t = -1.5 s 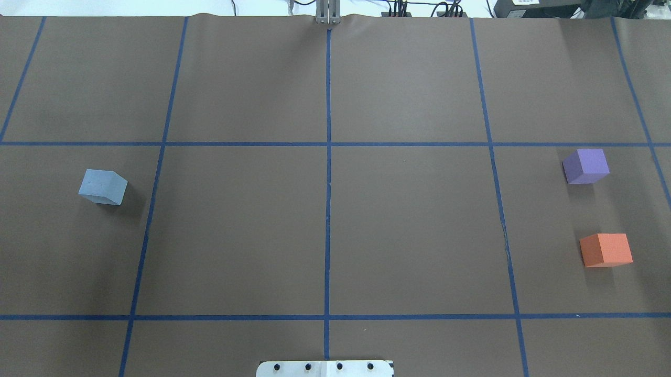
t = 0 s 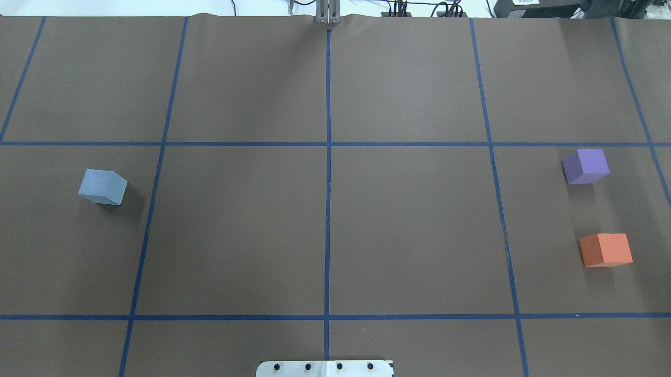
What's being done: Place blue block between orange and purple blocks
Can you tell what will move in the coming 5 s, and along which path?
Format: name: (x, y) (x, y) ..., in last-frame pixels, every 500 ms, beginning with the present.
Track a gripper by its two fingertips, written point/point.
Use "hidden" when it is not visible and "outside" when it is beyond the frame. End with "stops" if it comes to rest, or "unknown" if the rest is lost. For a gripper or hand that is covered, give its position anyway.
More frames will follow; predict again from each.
light blue block: (103, 186) (103, 186) (103, 186) (103, 186) (103, 186) (103, 186) (103, 186) (104, 185) (107, 183) (164, 152) (269, 148)
robot's left gripper: outside (7, 115)/(51, 120) (49, 146)/(94, 148) (62, 159)/(105, 164) (70, 161)/(111, 166) (72, 168)/(113, 173) (78, 178)/(117, 183) (87, 191)/(122, 196) (97, 195)/(122, 197) (153, 162)/(180, 160) (257, 158)/(284, 157)

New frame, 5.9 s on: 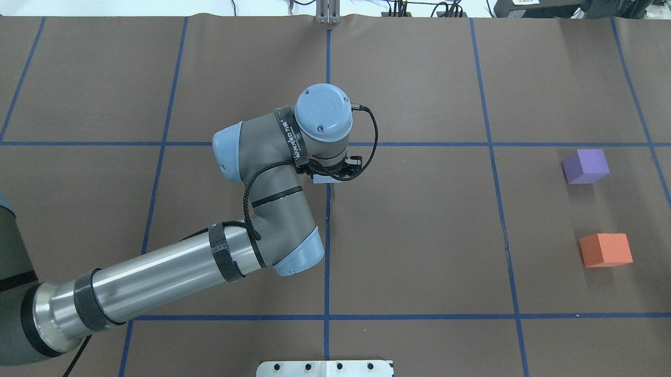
robot's left gripper: (314, 174)/(338, 176) (310, 177)/(335, 179) (302, 176)/(339, 179) (291, 142)/(332, 144) (221, 115)/(266, 123) (142, 114)/(188, 126) (85, 113)/(131, 129) (31, 107)/(78, 125) (19, 103)/(66, 122) stops
robot's right gripper: outside outside outside outside outside (525, 59)/(575, 64) (411, 106)/(459, 104) (339, 131)/(383, 125) (304, 146)/(345, 140) (299, 156)/(339, 151) (301, 165)/(340, 161)

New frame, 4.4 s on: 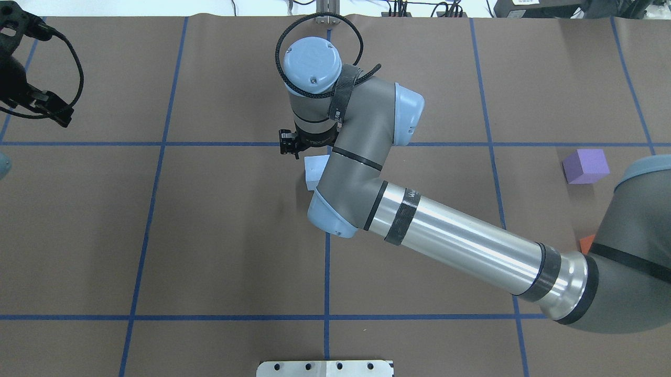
light blue block: (319, 172) (319, 172) (319, 172) (319, 172) (318, 172) (315, 165) (350, 145) (448, 136) (522, 149) (576, 171) (612, 186)
robot's right gripper: (299, 155)/(338, 150) (301, 164)/(340, 159) (304, 174)/(341, 169) (303, 176)/(340, 171) (301, 174)/(336, 169) (301, 166)/(325, 164) (329, 139)/(357, 137) (433, 130)/(464, 127) (510, 142)/(540, 137) (561, 168)/(589, 164) (598, 186)/(623, 183)

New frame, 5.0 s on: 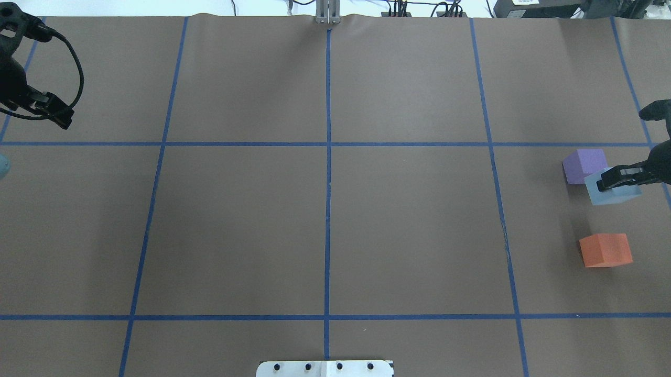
light blue block: (612, 186) (607, 186) (602, 189) (595, 201) (593, 208) stops
robot's left gripper: (18, 106)/(65, 124) (18, 106)/(65, 124) (18, 106)/(66, 123) (18, 106)/(66, 123) (18, 105)/(66, 123) (18, 105)/(65, 123) (16, 106)/(64, 124) (16, 107)/(64, 125) (13, 106)/(60, 124) outside outside
robot's right gripper: (598, 186)/(623, 183) (595, 188)/(619, 185) (591, 187)/(614, 185) (583, 200)/(606, 198) (580, 208)/(603, 205) (582, 210)/(605, 207) (581, 209)/(606, 206) (580, 201)/(617, 197) (617, 171)/(656, 170) outside outside

